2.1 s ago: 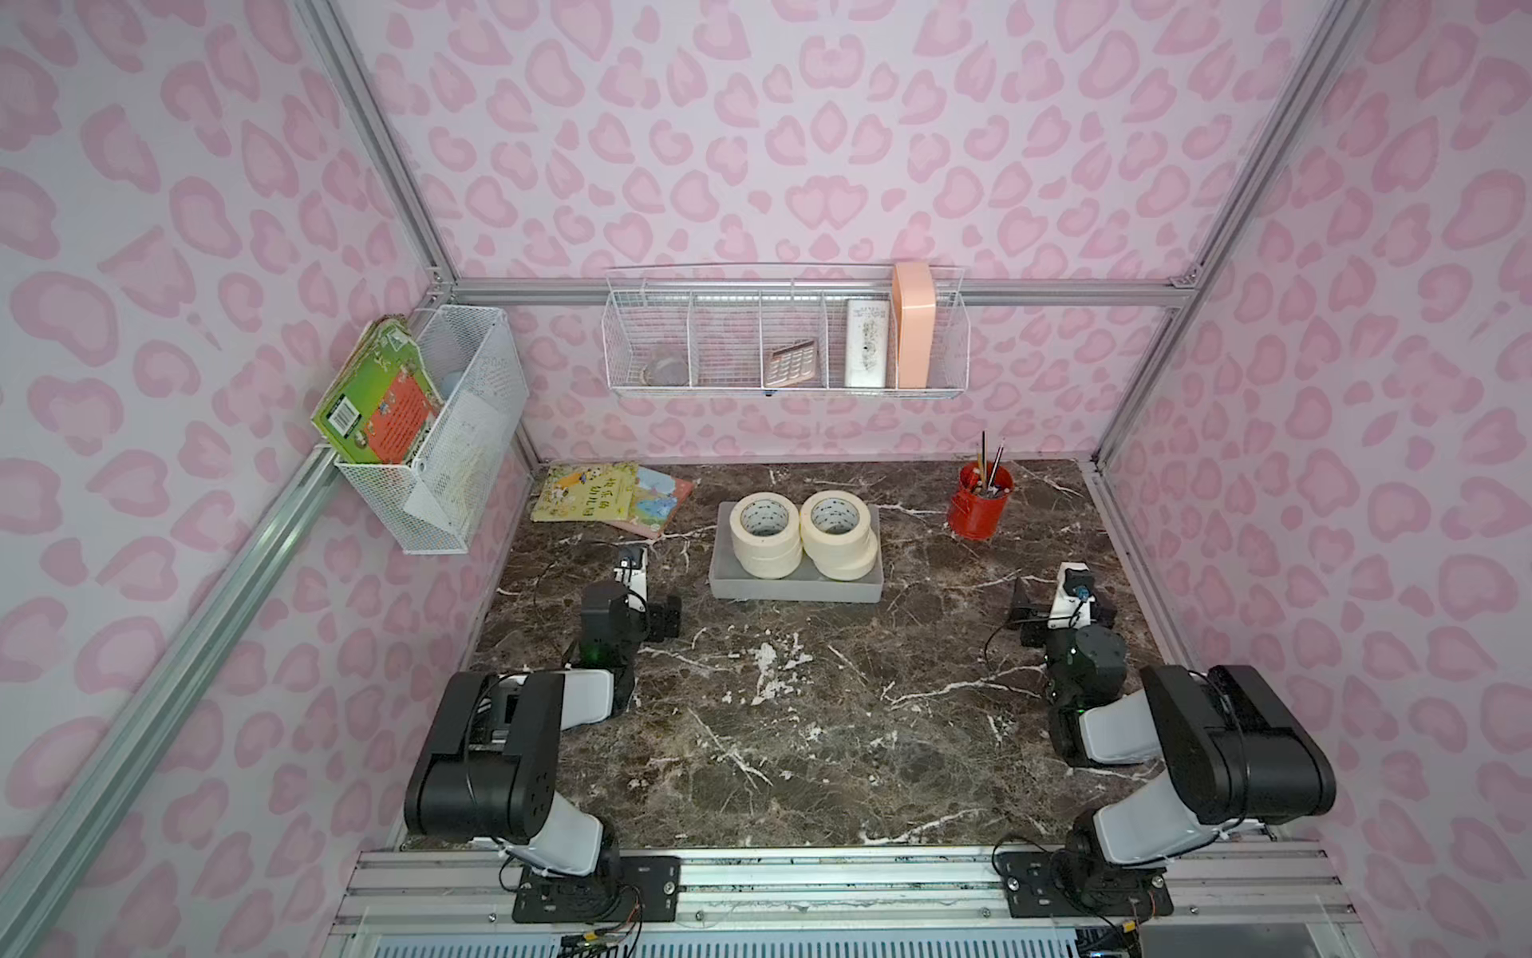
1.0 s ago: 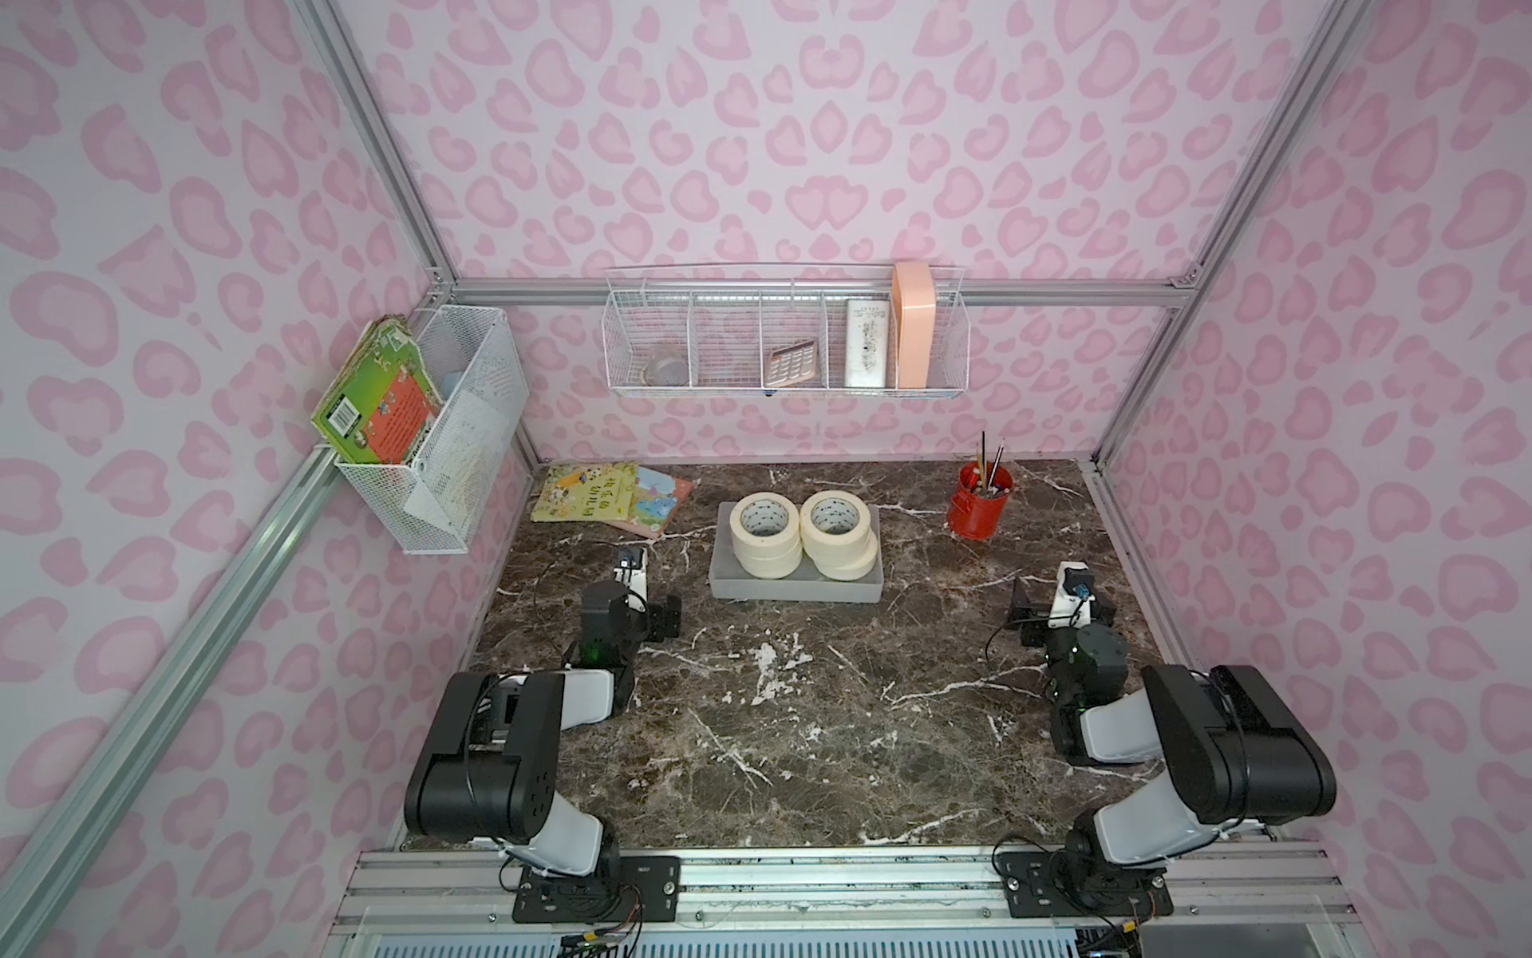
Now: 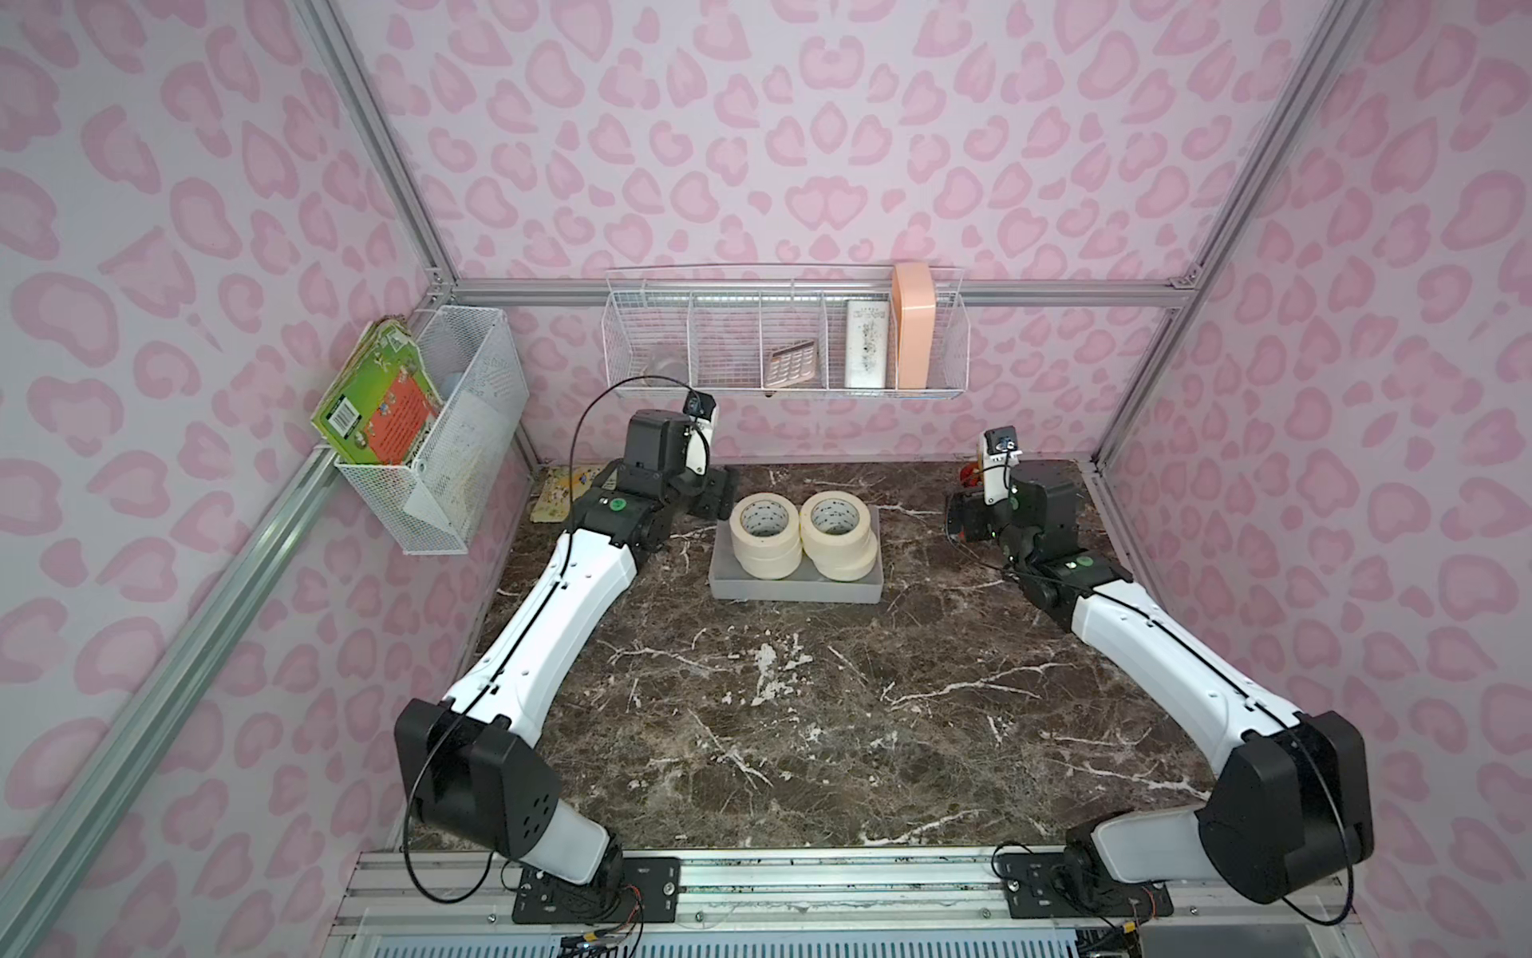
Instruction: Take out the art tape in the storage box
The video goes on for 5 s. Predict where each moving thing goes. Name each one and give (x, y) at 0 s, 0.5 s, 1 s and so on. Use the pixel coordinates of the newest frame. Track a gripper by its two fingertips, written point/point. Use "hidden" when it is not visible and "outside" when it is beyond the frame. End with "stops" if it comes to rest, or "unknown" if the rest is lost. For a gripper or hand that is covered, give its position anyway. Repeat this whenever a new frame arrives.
cream masking tape roll: (764, 522) (764, 522) (764, 522) (766, 522) (774, 505) (803, 534) (816, 532) (826, 526) (907, 539) (963, 575) (963, 581)
robot's left gripper: (683, 466)/(734, 479) (731, 511)/(762, 518) (729, 518)/(757, 523) (740, 517)/(746, 518) (742, 491)/(754, 495) (771, 510)/(784, 515) (786, 506)/(798, 512) (786, 504)/(798, 510) (751, 456)/(808, 474) (733, 486)/(770, 489) (729, 502)/(769, 506)
robot's right gripper: (947, 487)/(1012, 476) (936, 522)/(991, 510) (950, 535)/(1004, 526) (961, 534)/(1010, 527) (859, 513)/(899, 499) (827, 501)/(862, 491) (826, 510)/(849, 504) (839, 509)/(845, 508) (941, 515)/(949, 515) (991, 577)/(999, 578) (984, 571)/(992, 573)

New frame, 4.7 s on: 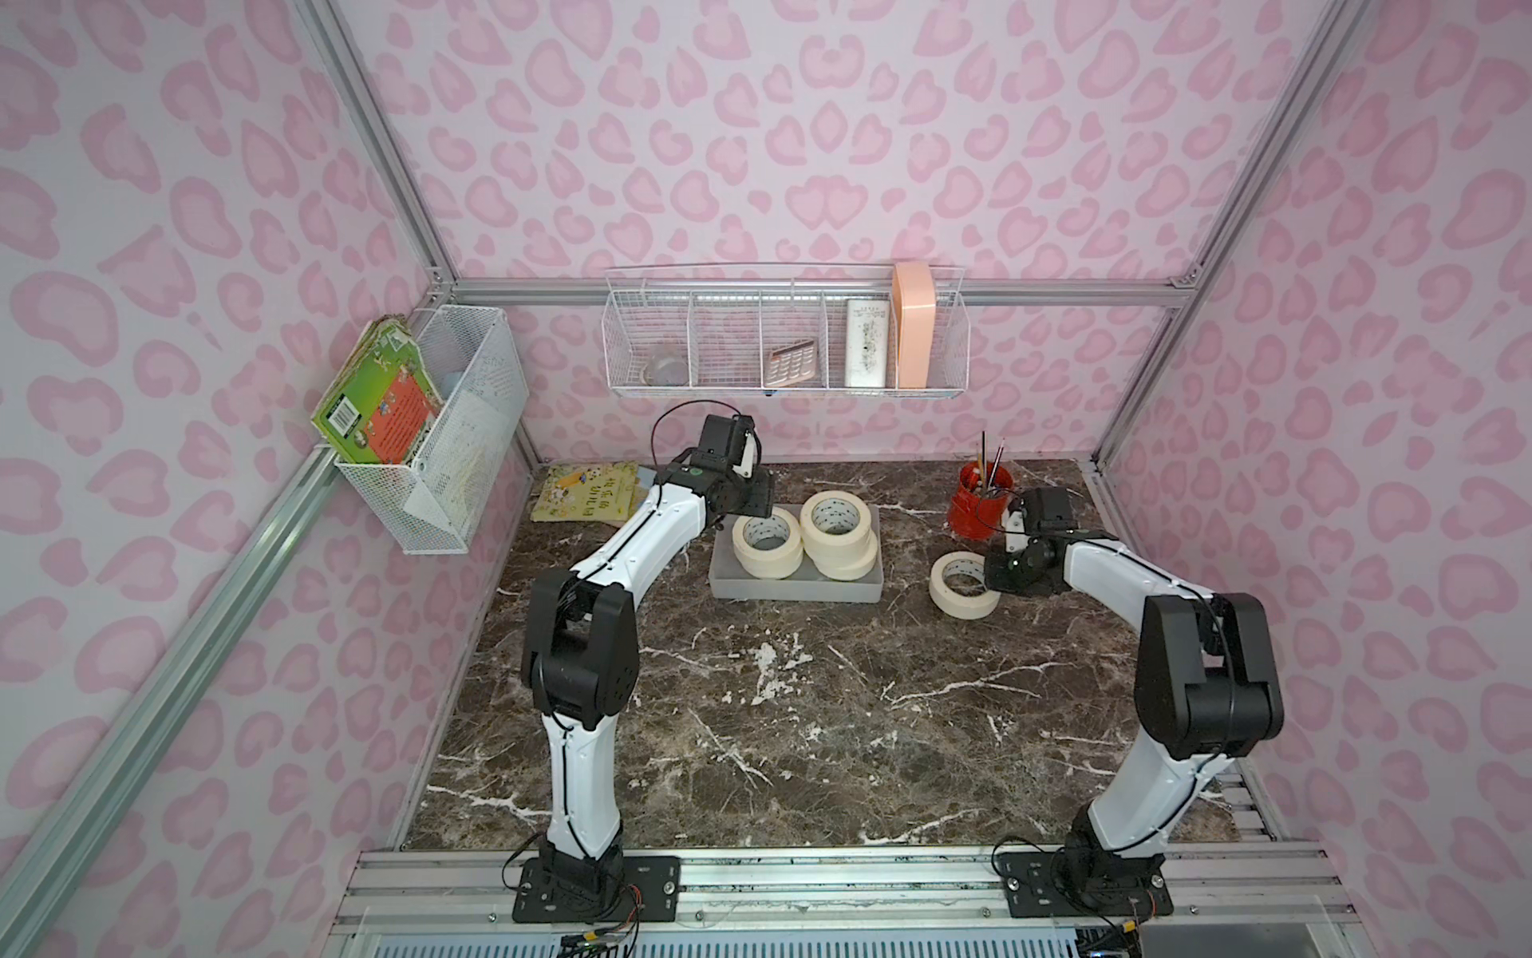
cream masking tape roll: (766, 539) (766, 539) (766, 539) (765, 537) (766, 526) (776, 522) (803, 517) (935, 542) (1024, 578) (1047, 587) (1026, 569)
robot's left gripper: (735, 493)/(772, 496) (724, 508)/(765, 513) (725, 522)/(758, 527) (735, 529)/(744, 530) (723, 495)/(732, 496) (749, 504)/(759, 507) (749, 494)/(781, 504) (796, 484)/(837, 497) (747, 503)/(790, 505) (726, 529)/(767, 533) (722, 538)/(764, 543)
robot's right gripper: (987, 577)/(995, 579) (980, 559)/(1012, 565) (984, 543)/(1019, 545) (955, 544)/(988, 542) (845, 519)/(875, 509) (798, 512)/(828, 502) (820, 510)/(827, 508) (922, 516)/(931, 516) (1085, 605)/(1097, 608) (1069, 591)/(1079, 595) (1040, 568)/(1069, 576)

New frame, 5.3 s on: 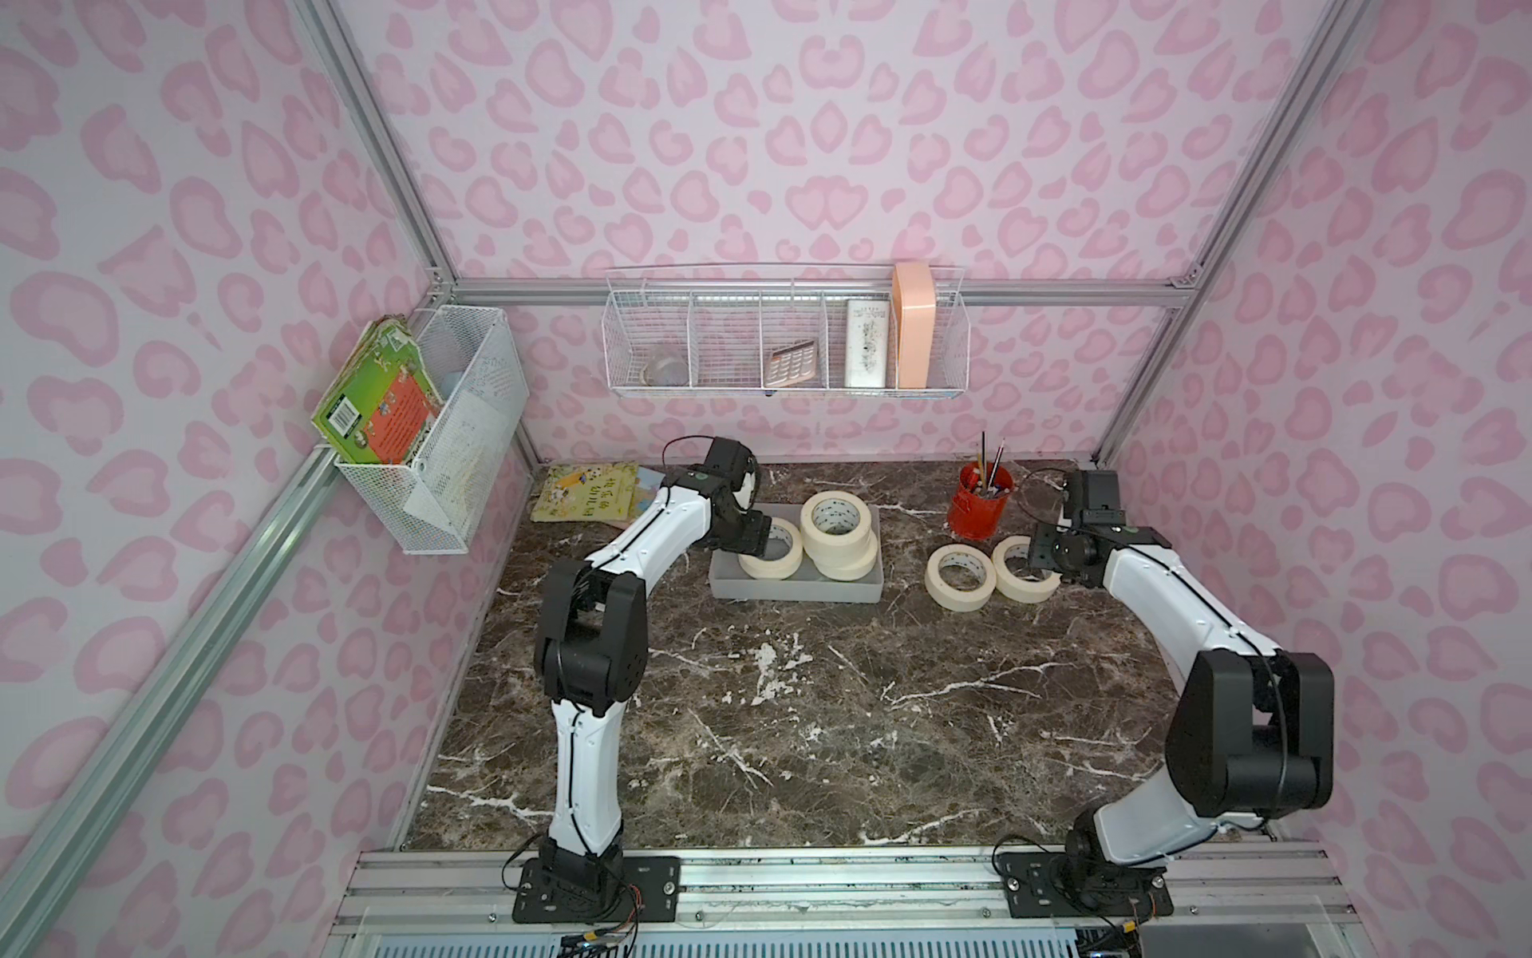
cream masking tape roll: (768, 548) (768, 547) (768, 544) (770, 525) (799, 529) (830, 537) (963, 578) (1032, 608) (1056, 623) (1039, 606) (1039, 606)
robot's left gripper: (723, 541)/(764, 546) (736, 539)/(764, 543) (741, 533)/(749, 535) (729, 502)/(739, 506) (775, 509)/(786, 514) (795, 515)/(806, 519) (798, 469)/(850, 484) (801, 497)/(841, 506) (782, 509)/(822, 519) (781, 511)/(821, 521) (799, 519)/(819, 524)
robot's right gripper: (1037, 548)/(1077, 555) (983, 558)/(1017, 560) (923, 558)/(955, 554) (842, 530)/(872, 521) (829, 522)/(856, 515) (846, 522)/(857, 519) (958, 547)/(970, 548) (1093, 660)/(1106, 667) (1074, 620)/(1085, 626) (1074, 577)/(1109, 591) (986, 559)/(1019, 562)

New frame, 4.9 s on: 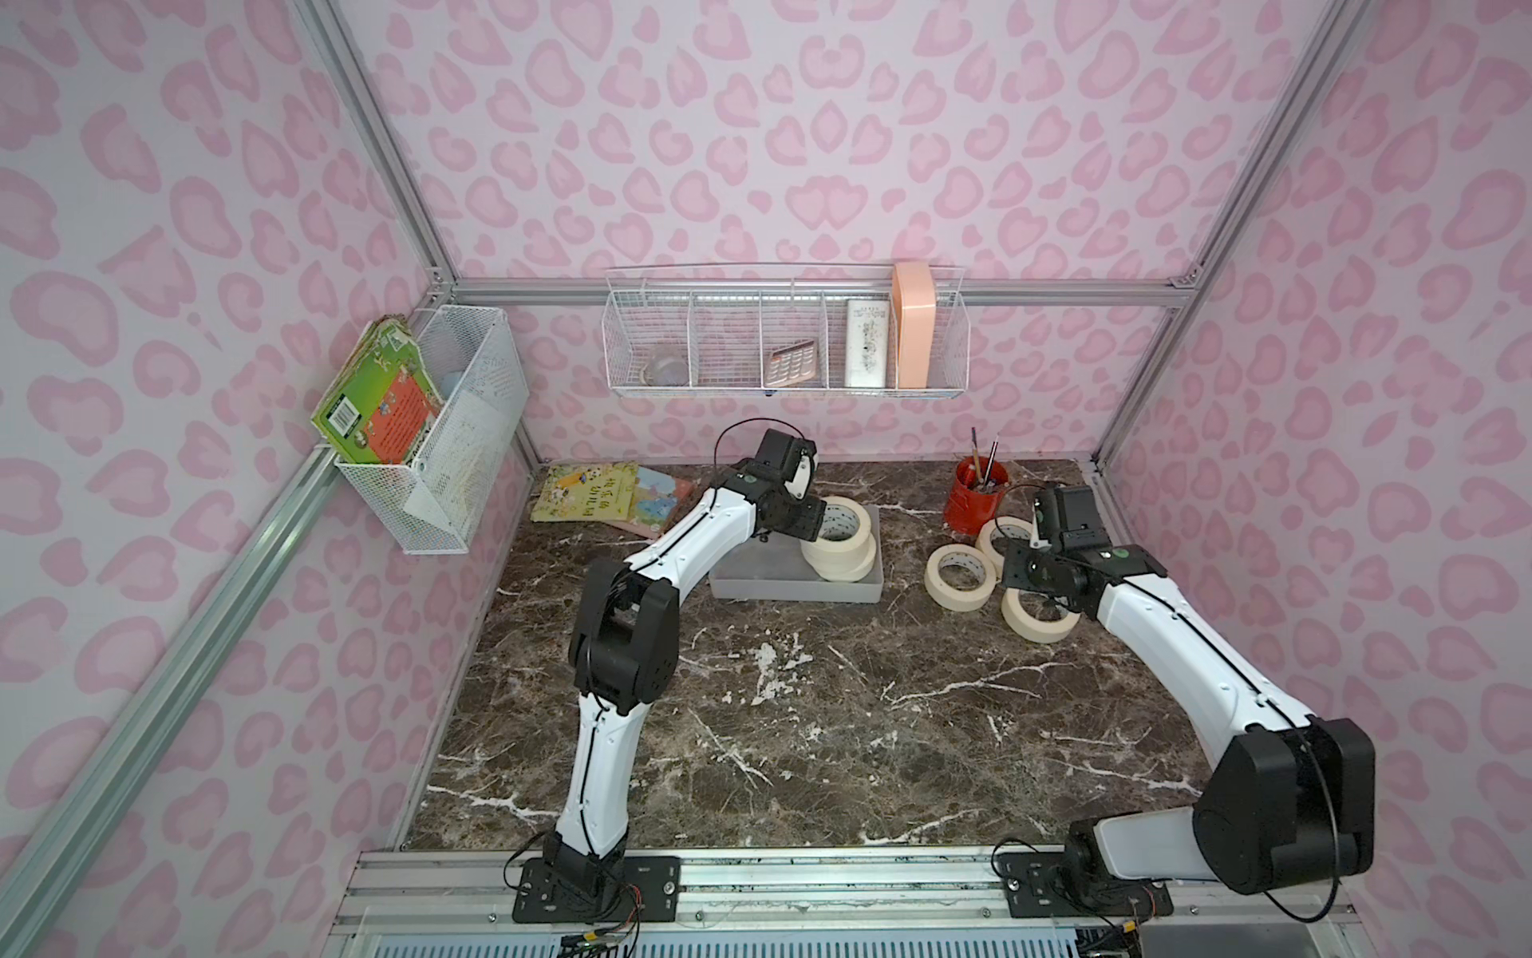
cream masking tape roll: (833, 527) (823, 513) (870, 568) (937, 622) (959, 651) stops
cream masking tape roll: (835, 541) (835, 541) hidden (835, 541) (835, 541) (835, 541) (837, 541) (840, 541) (845, 541) (881, 530) (1011, 612)
robot's left gripper: (789, 516)/(822, 524) (795, 503)/(803, 505) (827, 538)/(838, 544) (917, 600)/(927, 606) (935, 633)/(945, 640) (931, 613)/(951, 630) (885, 541)/(925, 568) (766, 531)/(811, 550) (740, 537)/(790, 551) (755, 529)/(804, 543) (794, 532)/(839, 545)
robot's right gripper: (1007, 562)/(1041, 567) (915, 537)/(945, 535) (993, 535)/(1023, 541) (1056, 558)/(1087, 569) (1058, 558)/(1088, 569) (1021, 563)/(1051, 570) (924, 518)/(952, 519) (837, 508)/(862, 503) (843, 537)/(865, 533) (871, 513)/(878, 511) (1041, 622)/(1052, 625)

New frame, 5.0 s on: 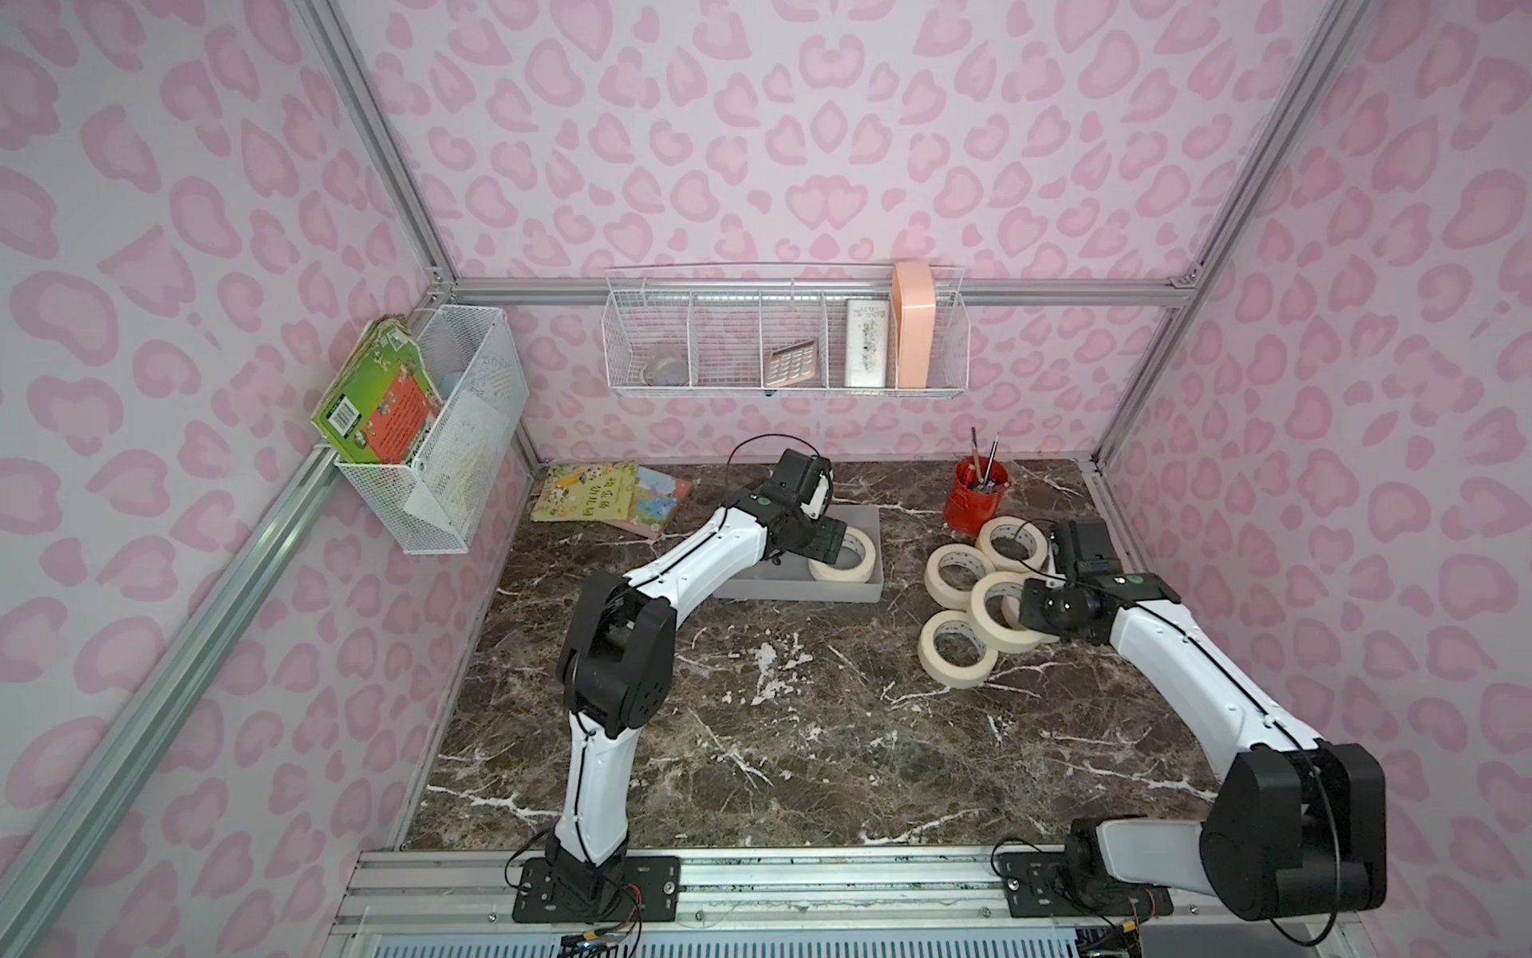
cream masking tape roll: (1010, 611) (1025, 637) (1035, 663) (1024, 685) stops
cream masking tape roll: (843, 553) (843, 553) (843, 553) (843, 553) (843, 553) (843, 553) (840, 553) (835, 525) (852, 652) (878, 662) (878, 659)
robot's left gripper: (793, 531)/(838, 544) (796, 541)/(838, 555) (798, 547)/(833, 558) (810, 525)/(821, 528) (799, 532)/(833, 542) (806, 544)/(834, 552) (816, 538)/(822, 539) (798, 491)/(808, 495) (826, 638)/(836, 644) (853, 637)/(862, 642) (822, 585)/(876, 614)
robot's right gripper: (1032, 612)/(1043, 614) (1063, 670)/(1073, 675) (1054, 671)/(1065, 676) (1052, 696)/(1063, 701) (1045, 626)/(1079, 638) (980, 587)/(1012, 590) (979, 592)/(1010, 595) (1000, 582)/(1031, 587) (1020, 588)/(1052, 593) (1026, 592)/(1061, 599) (1008, 583)/(1073, 594)

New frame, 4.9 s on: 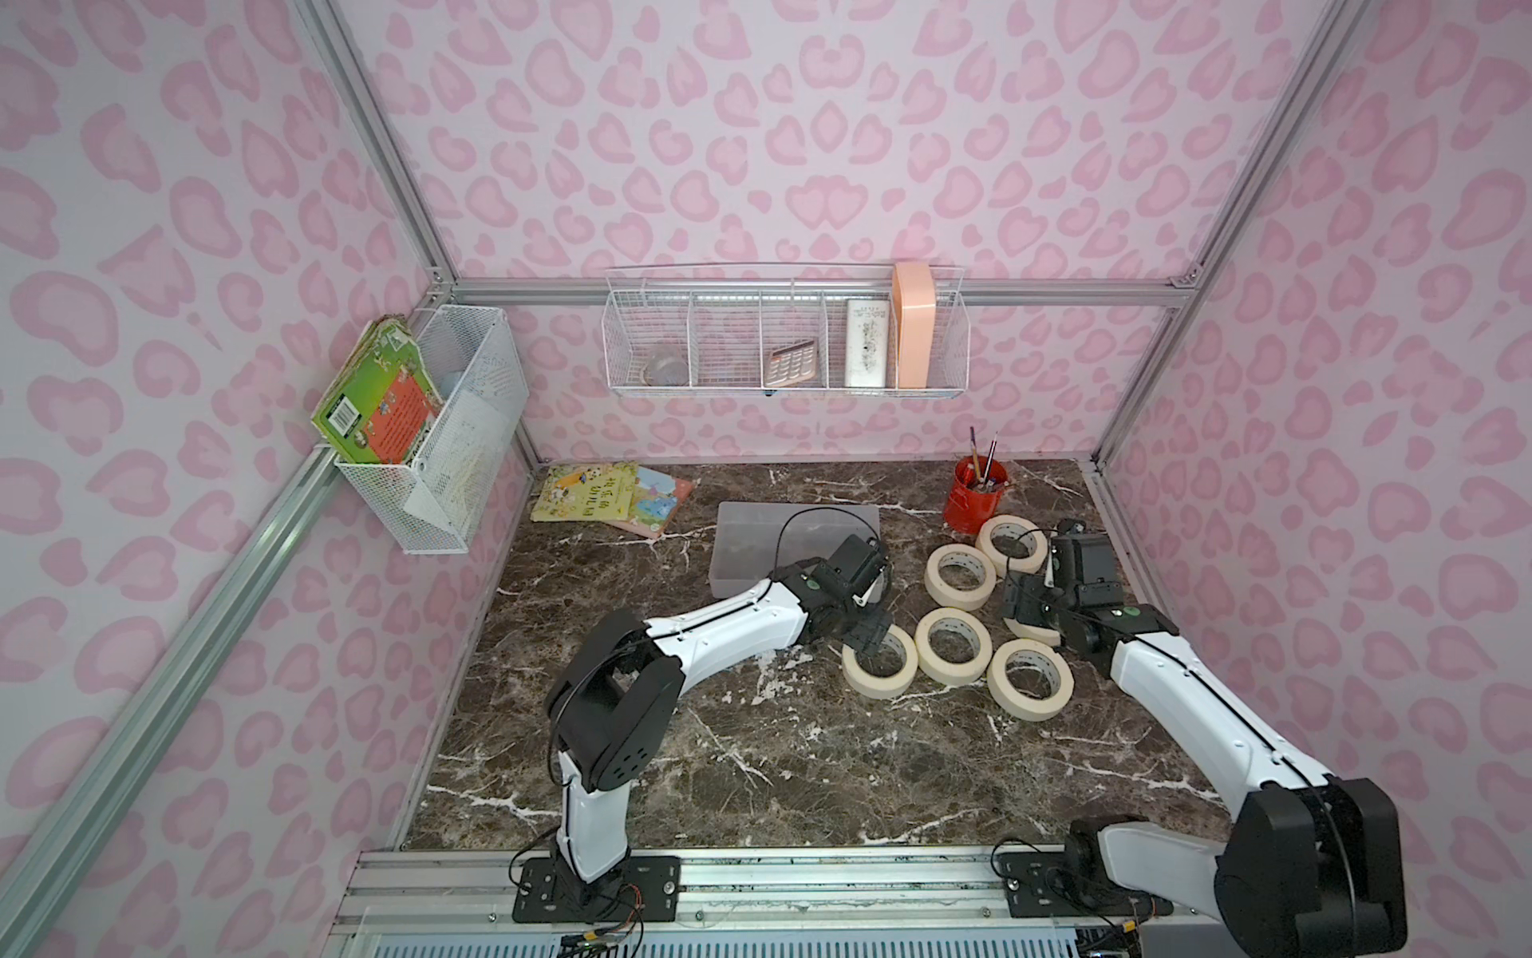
robot's left gripper: (833, 606)/(878, 631) (670, 550)/(734, 564) (612, 575)/(673, 582) (614, 591)/(670, 597) stops
robot's right gripper: (1008, 589)/(1071, 600) (1025, 601)/(1091, 613) (1040, 608)/(1107, 625) (1032, 592)/(1097, 604) (1033, 582)/(1099, 594) stops

